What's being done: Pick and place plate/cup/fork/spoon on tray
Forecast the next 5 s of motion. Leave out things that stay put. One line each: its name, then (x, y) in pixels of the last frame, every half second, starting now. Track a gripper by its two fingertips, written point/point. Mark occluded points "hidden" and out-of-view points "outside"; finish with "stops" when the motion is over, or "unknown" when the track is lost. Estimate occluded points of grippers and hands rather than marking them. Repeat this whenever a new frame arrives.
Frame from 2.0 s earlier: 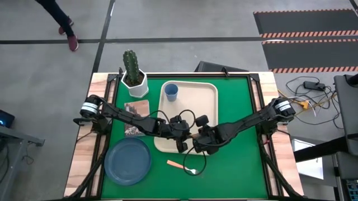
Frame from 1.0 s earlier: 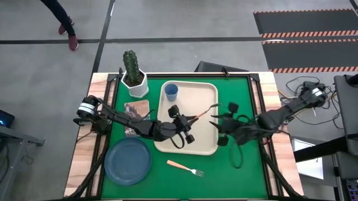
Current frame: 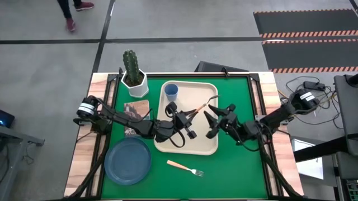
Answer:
spoon with orange handle: (204, 106) (204, 106) (204, 108) (205, 109) hidden (190, 111) (189, 112) (188, 114) stops
robot's left gripper: (197, 110)/(197, 110) (197, 111)/(197, 112) (196, 111)/(197, 112) (195, 114)/(198, 119) (183, 112)/(185, 118) (166, 106)/(169, 112) (162, 104)/(166, 109) stops
robot's right gripper: (204, 110)/(208, 105) (200, 107)/(204, 102) (201, 106)/(202, 105) (203, 104)/(204, 104) (200, 105)/(200, 104) (193, 112)/(192, 111) (186, 114)/(186, 113) stops

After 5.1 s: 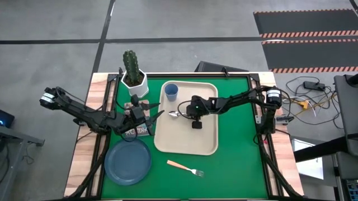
spoon with orange handle: (186, 114) (187, 116) (186, 132) stops
fork with peach handle: (185, 168) (185, 168) (185, 168) (185, 168) (185, 168) (185, 168) (185, 168) (185, 168) (185, 168) (185, 168) (185, 159)
robot's left gripper: (161, 104)/(164, 110) (161, 104)/(164, 110) (161, 104)/(164, 110) (161, 104)/(164, 110) (161, 104)/(164, 110) (166, 112)/(168, 118) (183, 151)/(183, 158) (182, 168)/(182, 174) (183, 165)/(183, 171) (178, 164)/(178, 167) (178, 170)/(178, 171)
robot's right gripper: (187, 116)/(187, 114) (186, 116)/(186, 115) (188, 133)/(188, 132) (189, 136)/(189, 134) (189, 140)/(189, 135) (197, 143)/(198, 138) (204, 141)/(204, 137) stops

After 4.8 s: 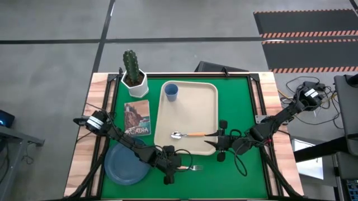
fork with peach handle: (184, 167) (186, 146) (188, 119) (192, 120) (195, 121) (196, 122) (204, 123) (215, 126) (209, 132) (206, 132) (206, 132)
robot's left gripper: (177, 167)/(177, 169) (182, 159)/(182, 160) (181, 122)/(182, 123) (188, 123)/(189, 125) (189, 124)/(190, 125) (188, 123)/(191, 126) (189, 126)/(192, 129) (194, 132)/(198, 140) (204, 127)/(206, 138) (206, 130)/(208, 140) (206, 133)/(206, 134)
robot's right gripper: (204, 141)/(205, 137) (205, 135)/(206, 131) (204, 134)/(205, 130) (203, 126)/(204, 121) (193, 126)/(194, 119) (191, 121)/(191, 121) (193, 121)/(193, 121) (209, 127)/(209, 127) (207, 134)/(207, 134) stops

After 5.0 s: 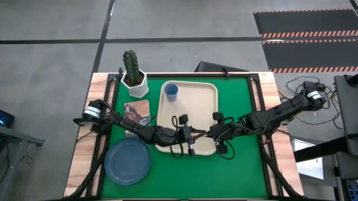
fork with peach handle: (206, 132) (200, 128) (197, 124) (196, 123) (197, 124) (200, 120) (203, 107) (201, 104) (196, 99) (195, 96) (195, 96)
robot's left gripper: (206, 133)/(206, 134) (195, 122)/(195, 122) (189, 117)/(189, 117) (189, 116)/(189, 116) (189, 117)/(189, 117) (185, 118)/(191, 123) (177, 116)/(183, 123) (160, 107)/(166, 114) (155, 104)/(161, 111) stops
robot's right gripper: (205, 135)/(205, 134) (204, 127)/(204, 121) (200, 126)/(202, 119) (195, 124)/(196, 119) (196, 124)/(196, 122) (200, 121)/(200, 120) (207, 111)/(207, 110) (203, 105)/(203, 104) (197, 100)/(197, 99) (195, 97)/(195, 96) (195, 96)/(195, 95)

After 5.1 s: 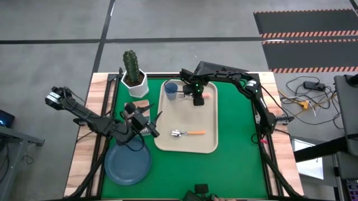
robot's left gripper: (156, 104)/(162, 110) (156, 104)/(162, 110) (156, 104)/(162, 110) (162, 113)/(167, 120) (170, 132)/(173, 140) (175, 138)/(178, 146) (179, 174)/(182, 180) (145, 189)/(152, 193) (143, 176)/(150, 180) (144, 172)/(149, 176) (145, 174)/(145, 174)
robot's right gripper: (195, 96)/(195, 95) (195, 96)/(195, 95) (198, 98)/(198, 94) (192, 115)/(192, 112) (200, 131)/(199, 128) (209, 128)/(208, 126) (211, 129)/(210, 127) (210, 130)/(210, 127) (208, 131)/(207, 128) stops

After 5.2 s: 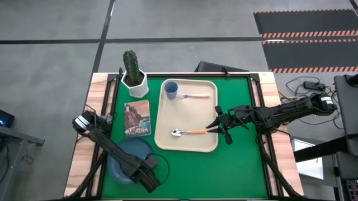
blue plate: (130, 161) (142, 170) (168, 158) (180, 125) (183, 116) (182, 111) stops
robot's left gripper: (145, 175)/(145, 175) (149, 187)/(149, 187) (164, 181)/(164, 181) (177, 148)/(177, 148) (183, 134)/(183, 134) (185, 129)/(185, 129) (187, 127)/(187, 127) (188, 125)/(188, 128) (188, 128)/(189, 132) (179, 123)/(180, 127) (167, 122)/(168, 126)
robot's right gripper: (206, 131)/(206, 129) (206, 131)/(206, 128) (206, 130)/(206, 128) (206, 130)/(205, 128) (210, 129)/(209, 127) (211, 128)/(210, 126) (211, 128)/(210, 126) (211, 128)/(210, 126) (205, 120)/(206, 119) (186, 105)/(186, 104) (184, 106)/(184, 106)

